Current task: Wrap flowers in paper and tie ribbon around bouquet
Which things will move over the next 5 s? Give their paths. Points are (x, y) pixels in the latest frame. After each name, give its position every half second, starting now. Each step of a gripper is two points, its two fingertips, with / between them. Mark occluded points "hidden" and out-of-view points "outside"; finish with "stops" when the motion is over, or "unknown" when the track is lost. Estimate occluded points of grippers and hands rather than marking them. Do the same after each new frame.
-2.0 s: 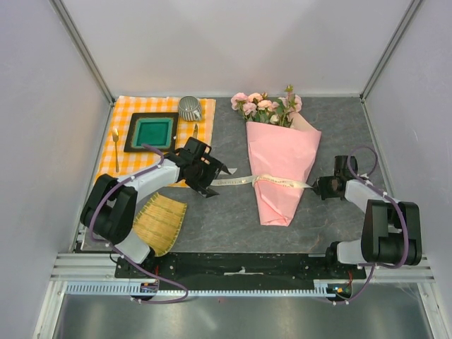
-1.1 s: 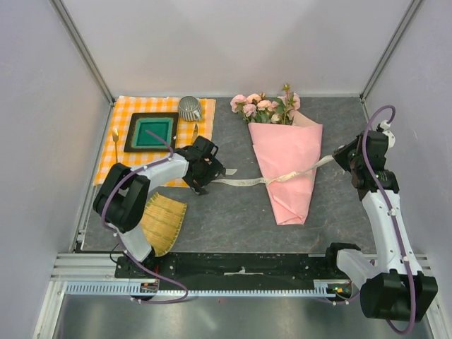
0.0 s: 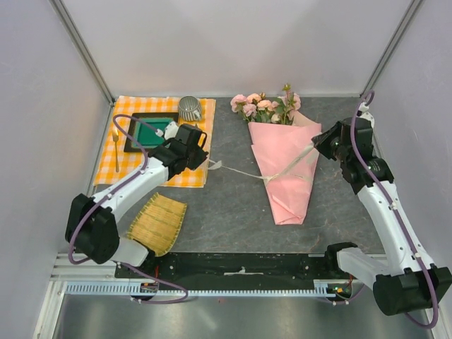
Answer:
flower bouquet in pink paper: (282, 150) (284, 150) (272, 148) (262, 146) (272, 146) (271, 142) stops
cream printed ribbon: (276, 175) (285, 178) (267, 180) (252, 172) (260, 168) (259, 169) (256, 170) (256, 172) (263, 173) (268, 172) (267, 173)
robot's left gripper: (205, 157)/(205, 157) (261, 155)/(261, 155) (248, 150)/(248, 150) (231, 146)/(231, 146) (208, 138)/(208, 138) (175, 166)/(175, 166) (149, 166)/(149, 166) (143, 172)/(143, 172) (200, 144)/(200, 144) (199, 141)/(199, 141) (149, 164)/(168, 150)
robot's right gripper: (315, 138)/(315, 138) (348, 158)/(348, 158) (300, 174)/(300, 174) (295, 159)/(295, 159) (329, 170)/(329, 170) (345, 173)/(345, 173) (359, 176)/(359, 176) (361, 177)/(361, 177) (351, 162)/(351, 162) (348, 150)/(348, 150) (354, 161)/(354, 161)

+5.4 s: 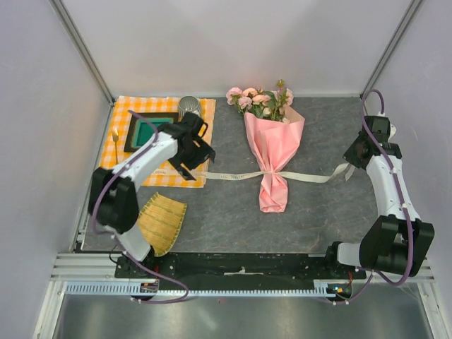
cream printed ribbon: (266, 173) (266, 173) (266, 173) (266, 173) (262, 171) (264, 169) (264, 166) (259, 165) (254, 168) (249, 169) (249, 168)
robot's left gripper: (196, 178)/(212, 162) (207, 182)/(216, 170) (211, 181)/(214, 174) (216, 175)/(216, 175) (257, 175)/(257, 175) (277, 161)/(277, 161) (288, 167)/(288, 167) (275, 190)/(275, 190) (285, 163)/(285, 163) (283, 160)/(283, 160) (275, 149)/(275, 149)
robot's right gripper: (349, 160)/(349, 160) (343, 159)/(343, 159) (339, 159)/(339, 159) (340, 158)/(340, 158) (318, 147)/(318, 147) (312, 145)/(312, 145) (278, 130)/(278, 130) (238, 152)/(246, 154) (284, 164)/(294, 164) (245, 192)/(250, 189) (238, 168)/(244, 163)

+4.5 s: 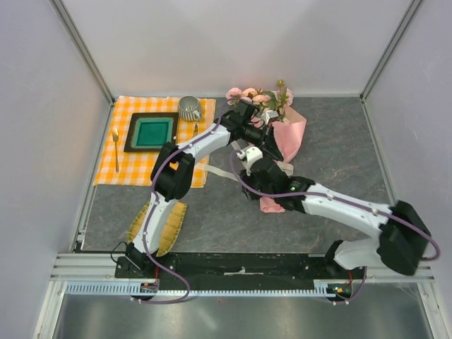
cream printed ribbon: (249, 168) (249, 168) (249, 168) (249, 168) (250, 170) (255, 172) (260, 176) (261, 178) stops
robot's left gripper: (282, 160)/(282, 160) (274, 148)/(274, 148) (276, 151)/(276, 151) (275, 150)/(275, 150) (274, 152)/(274, 152) (273, 156)/(273, 156) (269, 161)/(269, 161) (271, 161)/(271, 161) (269, 160)/(269, 160) (271, 151)/(271, 151) (265, 151)/(265, 151)
robot's right gripper: (243, 189)/(248, 186) (239, 167)/(245, 163) (239, 165)/(249, 161) (240, 163)/(240, 163) (235, 173)/(235, 173) (268, 178)/(268, 178) (307, 187)/(307, 187) (293, 185)/(310, 189) (276, 189)/(289, 191) (277, 185)/(290, 186) (278, 177)/(285, 177)

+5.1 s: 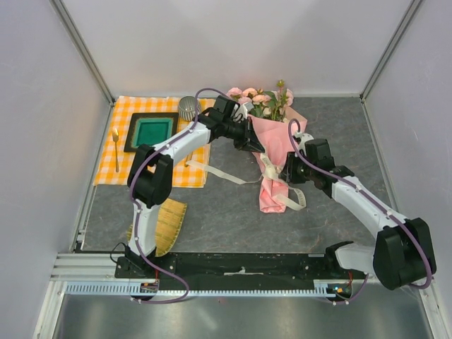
robot's left gripper: (264, 151)/(264, 151) (261, 152)/(261, 152) (259, 153)/(259, 153) (244, 162)/(244, 162) (239, 166)/(239, 166) (240, 166)/(240, 166) (229, 171)/(238, 168) (267, 148)/(273, 148) (270, 162)/(277, 164) (270, 161)/(277, 164) (270, 168)/(274, 170)
robot's right gripper: (279, 176)/(283, 176) (275, 179)/(284, 178) (278, 181)/(278, 181) (278, 182)/(278, 182) (273, 185)/(284, 184) (272, 181)/(283, 177) (273, 178)/(273, 178) (277, 188)/(277, 188) (278, 185)/(278, 185) stops

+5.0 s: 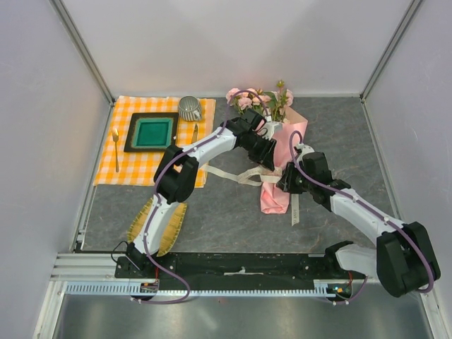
robot's left gripper: (270, 169)/(274, 170) (273, 170)/(273, 170) (273, 171)/(273, 171) (275, 170)/(275, 170) (275, 178)/(275, 178) (276, 179)/(276, 179) (275, 184)/(275, 184) (272, 186)/(272, 186) stops
robot's right gripper: (277, 185)/(281, 185) (276, 183)/(286, 183) (276, 178)/(285, 178) (277, 177)/(277, 177) (278, 179)/(278, 179) (278, 172)/(278, 172) (275, 172)/(275, 172) (275, 176)/(275, 178) (274, 171)/(279, 177) (272, 176)/(274, 179) (275, 168)/(282, 170)

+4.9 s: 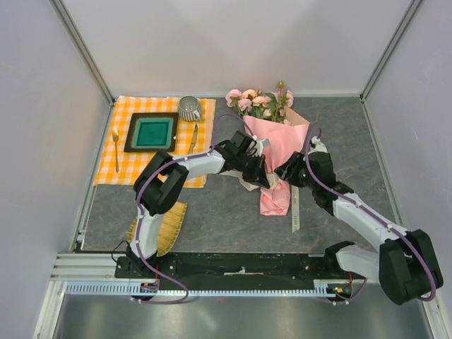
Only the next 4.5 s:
robot's left gripper: (269, 187)/(269, 187) (269, 188)/(269, 188) (269, 188)/(269, 188) (267, 182)/(269, 182) (266, 184)/(268, 183) (251, 175)/(259, 172) (233, 174)/(241, 167) (252, 191)/(262, 187) (256, 190)/(260, 188) (260, 188)/(260, 188)
robot's right gripper: (275, 170)/(284, 174) (267, 172)/(273, 170) (265, 175)/(273, 172) (266, 175)/(270, 173) (266, 177)/(268, 176) (271, 169)/(271, 169) (286, 167)/(286, 167) (290, 168)/(290, 168) (287, 163)/(287, 163) (286, 162)/(286, 162)

